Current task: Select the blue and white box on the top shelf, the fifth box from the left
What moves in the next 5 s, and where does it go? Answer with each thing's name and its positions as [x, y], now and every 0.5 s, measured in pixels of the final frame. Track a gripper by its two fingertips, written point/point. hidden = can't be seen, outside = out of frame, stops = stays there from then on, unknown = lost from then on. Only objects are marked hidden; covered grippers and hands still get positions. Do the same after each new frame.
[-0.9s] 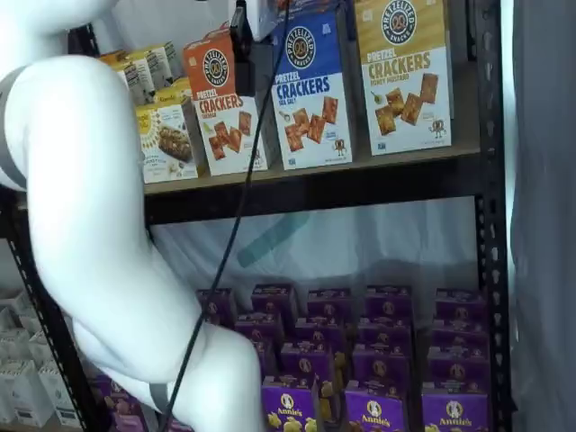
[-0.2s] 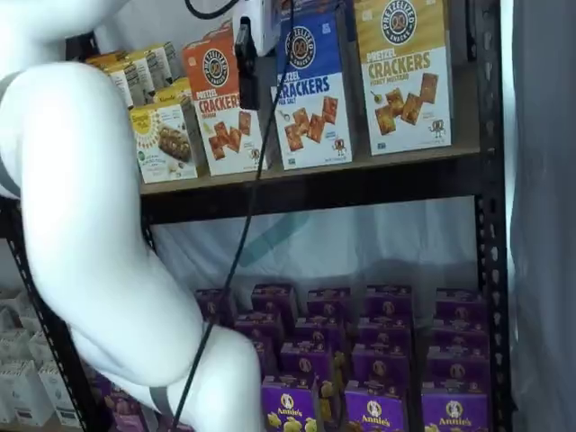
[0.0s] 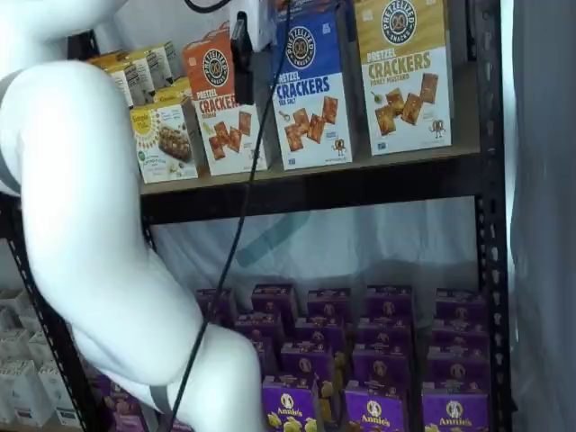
robot gripper: [244, 104]/[262, 97] [233, 89]/[254, 85] [225, 76]/[251, 72] [221, 62]/[251, 61] [227, 48]/[256, 51] [245, 42]/[271, 46] [261, 42]/[284, 46] [272, 46]/[292, 49] [277, 51]/[295, 52] [280, 55]/[296, 55] [283, 58]/[297, 57]

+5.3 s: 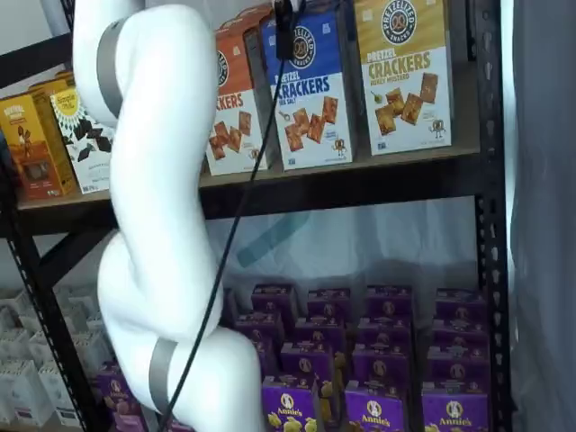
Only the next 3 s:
blue and white pretzel cracker box: [310, 88] [309, 89] [309, 89] [303, 89] [294, 93] [291, 110] [291, 137]
robot gripper: [284, 59]/[298, 58] [285, 60]/[295, 58] [285, 60]/[292, 58] [281, 58]/[287, 56] [272, 60]/[279, 59] [266, 77]/[273, 75] [264, 102]/[272, 98]

